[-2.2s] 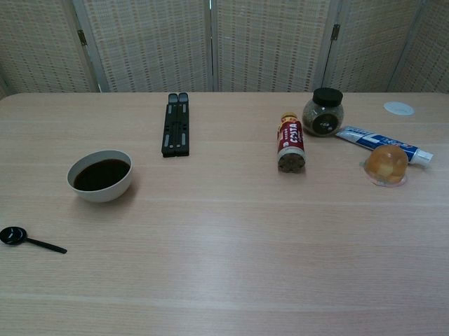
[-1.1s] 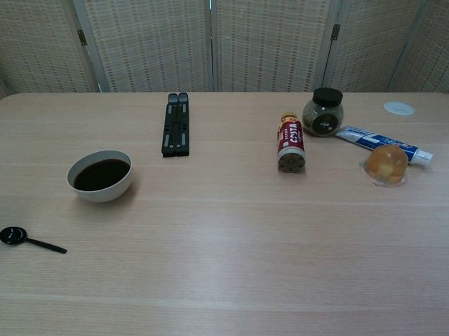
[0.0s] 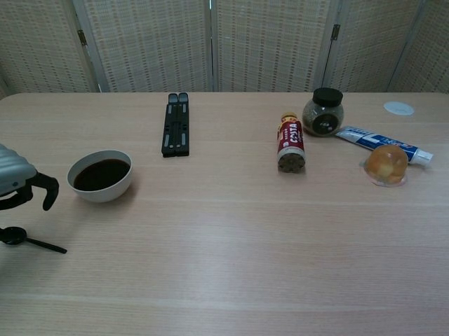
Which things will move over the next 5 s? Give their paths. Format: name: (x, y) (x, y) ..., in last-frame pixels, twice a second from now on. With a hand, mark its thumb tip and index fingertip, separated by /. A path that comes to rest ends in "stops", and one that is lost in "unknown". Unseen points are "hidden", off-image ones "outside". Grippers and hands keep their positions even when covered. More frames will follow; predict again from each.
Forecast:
black plastic spoon: (28, 239) (28, 239) (28, 239) (28, 239) (28, 239) (28, 239) (28, 239) (31, 237) (35, 233) (34, 233) (36, 207)
robot hand: (15, 238)/(46, 209) (27, 243)/(44, 225) (37, 246)/(50, 234) (43, 250)/(56, 239) (45, 248)/(57, 238) (48, 249)/(58, 240) (49, 252)/(57, 242) (53, 249)/(57, 244) (55, 247)/(58, 243) (54, 244)/(56, 239) (52, 210)/(54, 204)

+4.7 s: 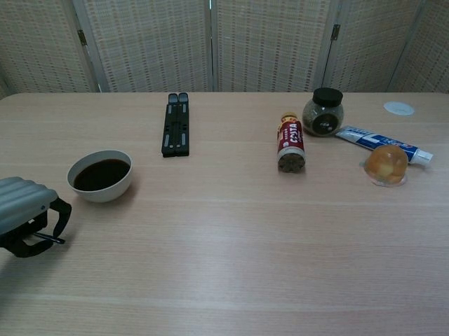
black plastic spoon: (32, 233) (39, 190) (69, 146) (99, 155) (108, 164) (108, 172) (114, 167) (108, 172) (113, 169) (106, 171) (116, 171)
robot hand: (52, 242)/(55, 237) (51, 189)/(53, 182) (76, 138)/(79, 131) (109, 147)/(111, 141) (120, 157)/(121, 151) (120, 167)/(121, 161) (128, 161)/(129, 156) (122, 169)/(122, 164) (126, 165)/(127, 160) (119, 167)/(120, 161) (129, 167)/(130, 162)

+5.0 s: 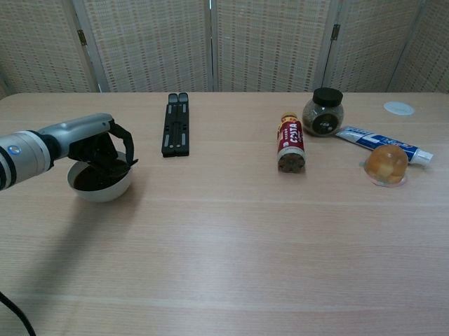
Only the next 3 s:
black plastic spoon: (116, 171) (107, 166) (115, 175) (115, 167) (108, 171) (114, 166) (112, 174)
robot hand: (129, 167)/(130, 162) (119, 161)/(121, 155) (129, 174)/(130, 169) (128, 163)/(129, 158) (122, 168)/(123, 163) (126, 159)/(130, 148) (112, 165)/(130, 128)

